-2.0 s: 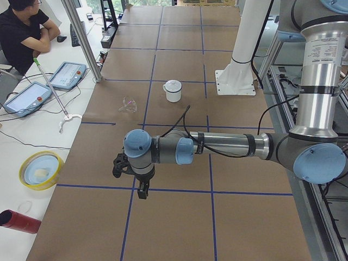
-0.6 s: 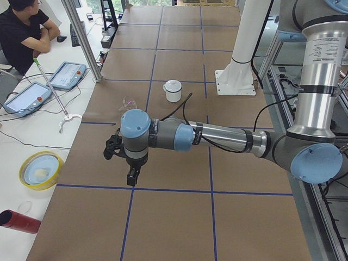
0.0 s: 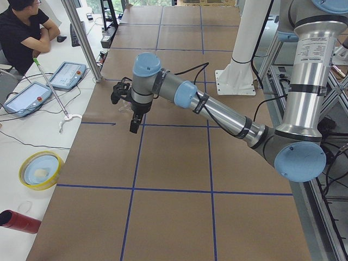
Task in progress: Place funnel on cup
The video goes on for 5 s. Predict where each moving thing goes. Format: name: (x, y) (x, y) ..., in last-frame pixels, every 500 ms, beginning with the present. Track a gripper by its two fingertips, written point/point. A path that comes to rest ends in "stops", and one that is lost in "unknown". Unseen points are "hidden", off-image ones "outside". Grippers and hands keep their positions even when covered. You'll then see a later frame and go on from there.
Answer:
robot's left gripper: (134, 137)/(140, 120) (148, 107)/(152, 93) (159, 88)/(162, 76) (166, 81)/(169, 71) (171, 84)/(173, 75) (171, 86)/(173, 78) (172, 86)/(173, 79) (173, 85)/(174, 79) (173, 85)/(174, 81) (173, 83)/(174, 80) (170, 79)/(171, 75)

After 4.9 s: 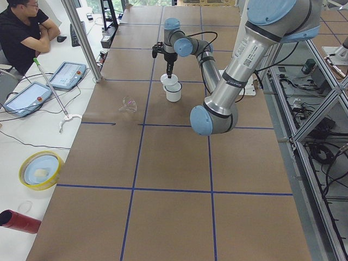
white round lid: (169, 79) (169, 91) (169, 100) (169, 108) (169, 111) (168, 114) stops
robot's left gripper: (171, 79)/(172, 75) (169, 87)/(170, 83) (169, 104)/(170, 100) (169, 110)/(170, 106) (169, 112)/(170, 108) (168, 113)/(170, 108) (157, 107)/(161, 97) (150, 101)/(149, 90) (142, 102)/(135, 90) (137, 102)/(128, 92) (133, 104)/(124, 94)

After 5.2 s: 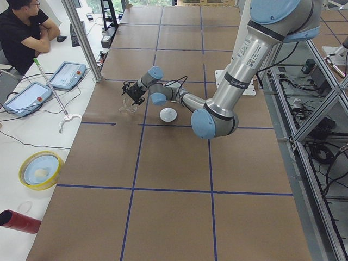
clear funnel: (128, 105) (129, 106) (128, 106) (127, 106) (131, 97) (136, 88) (150, 83) (169, 82) (175, 79) (174, 75) (174, 75)
robot's left gripper: (132, 105)/(123, 95) (128, 105)/(123, 99) (125, 102)/(124, 100) (123, 99)/(122, 98) (123, 89)/(122, 88) (133, 79)/(133, 78) (152, 78)/(151, 77) (174, 77)/(173, 76) (178, 72)/(178, 71) stops

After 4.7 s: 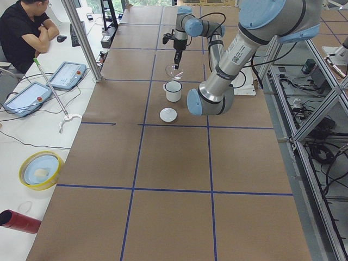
clear funnel: (174, 73) (173, 76) (173, 78) (172, 81) (172, 83) (173, 85) stops
robot's left gripper: (176, 69)/(177, 69) (175, 72)/(176, 72) (174, 76)/(175, 76) (175, 78)/(176, 77) (173, 81)/(177, 78) (171, 74)/(177, 68) (159, 66)/(164, 58) (136, 89)/(142, 77) (125, 121)/(133, 108) (123, 164)/(132, 147) (131, 182)/(139, 164)

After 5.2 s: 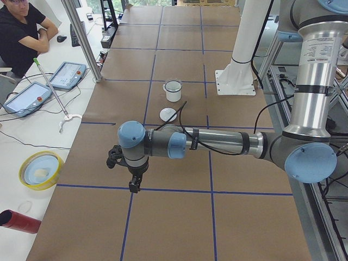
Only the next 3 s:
robot's left gripper: (139, 190)/(146, 171) (146, 195)/(151, 175) (150, 196)/(155, 176) (158, 200)/(161, 180) (157, 200)/(161, 179) stops

